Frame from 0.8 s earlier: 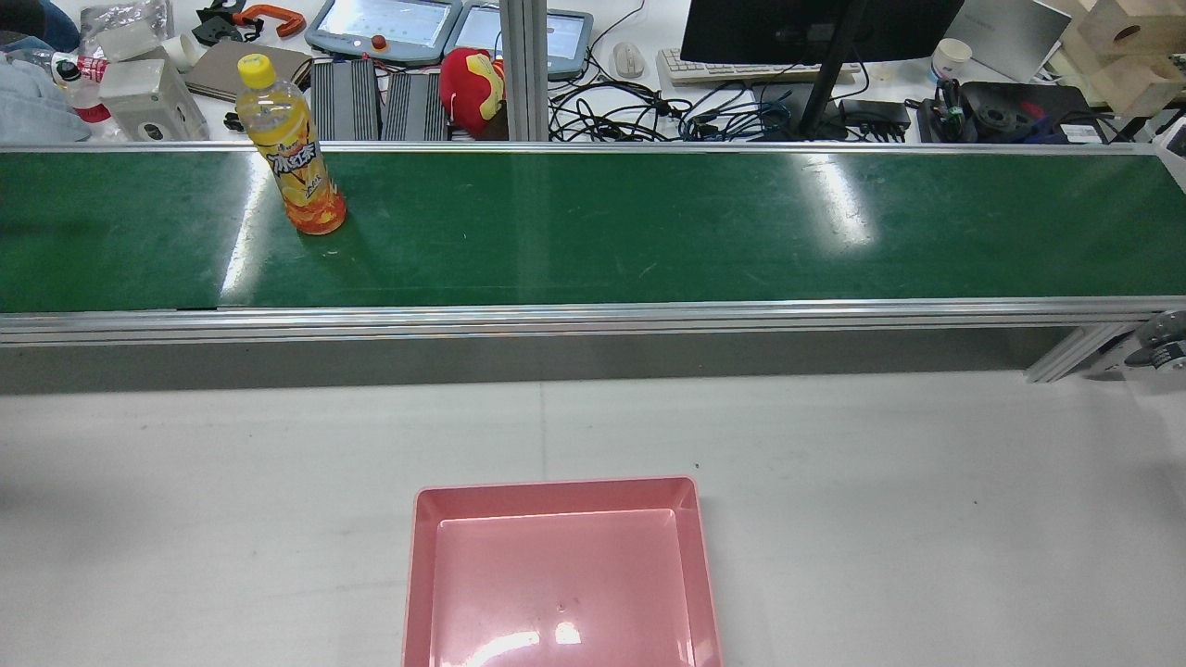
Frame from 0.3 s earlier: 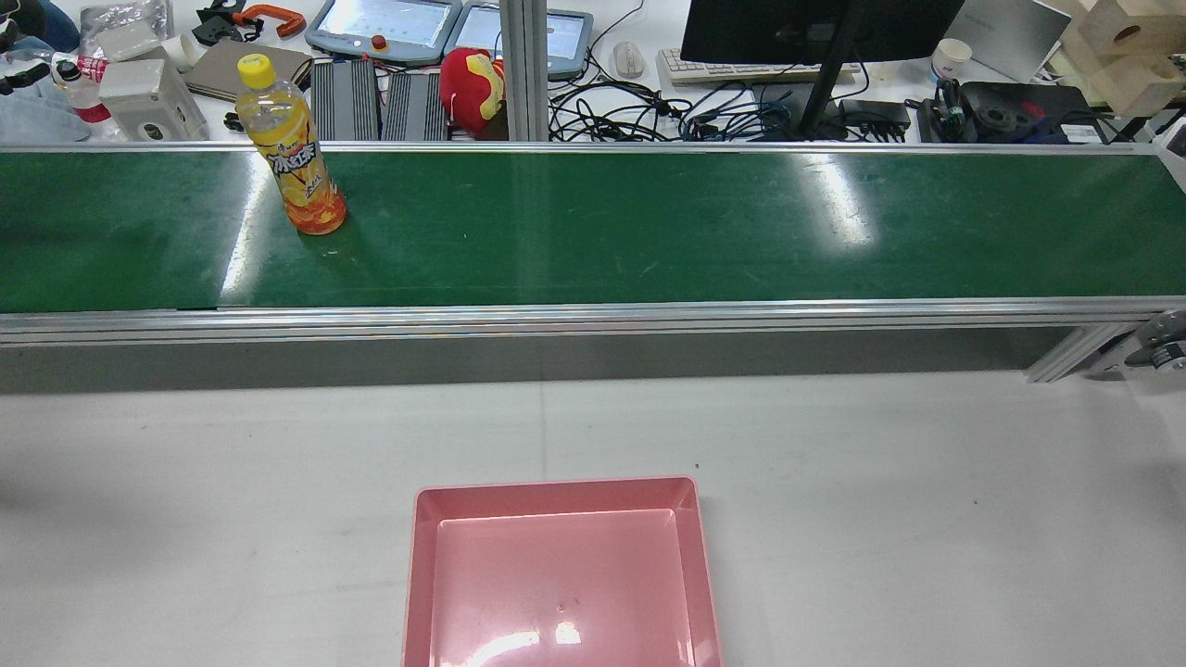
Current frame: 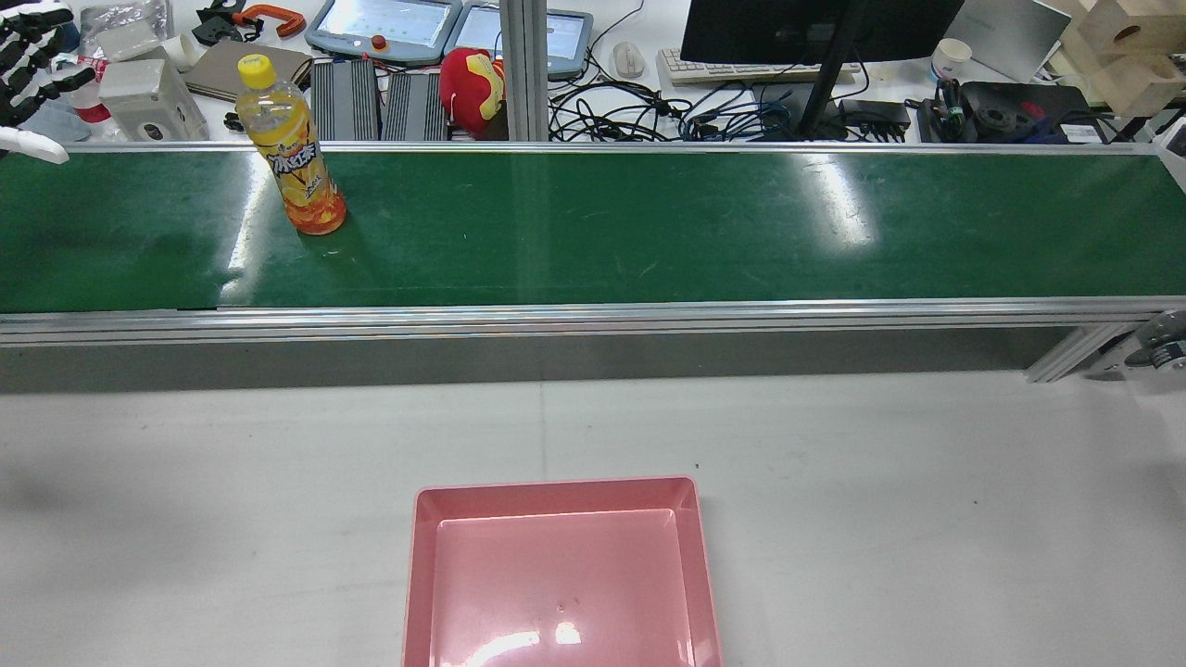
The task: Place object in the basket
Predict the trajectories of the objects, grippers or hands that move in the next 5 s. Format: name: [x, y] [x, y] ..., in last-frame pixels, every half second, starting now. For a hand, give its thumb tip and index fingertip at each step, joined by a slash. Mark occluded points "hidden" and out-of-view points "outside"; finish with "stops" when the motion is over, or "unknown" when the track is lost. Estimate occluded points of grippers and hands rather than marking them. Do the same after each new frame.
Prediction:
yellow-capped tea bottle: [291, 150] [291, 150] [291, 150] [291, 150] [294, 149] [301, 146] [300, 147] [305, 167] [434, 308] [476, 425] [498, 532]
five-fingered robot hand: [65, 157]/[70, 15] [103, 168]/[107, 31] [173, 171]/[181, 46] [243, 174]/[255, 60] [301, 173]/[314, 72] [334, 164]/[337, 84] [339, 161]/[336, 110] [330, 187]/[342, 158] [455, 339]/[477, 306] [499, 462]/[526, 423] [524, 574]/[556, 528]

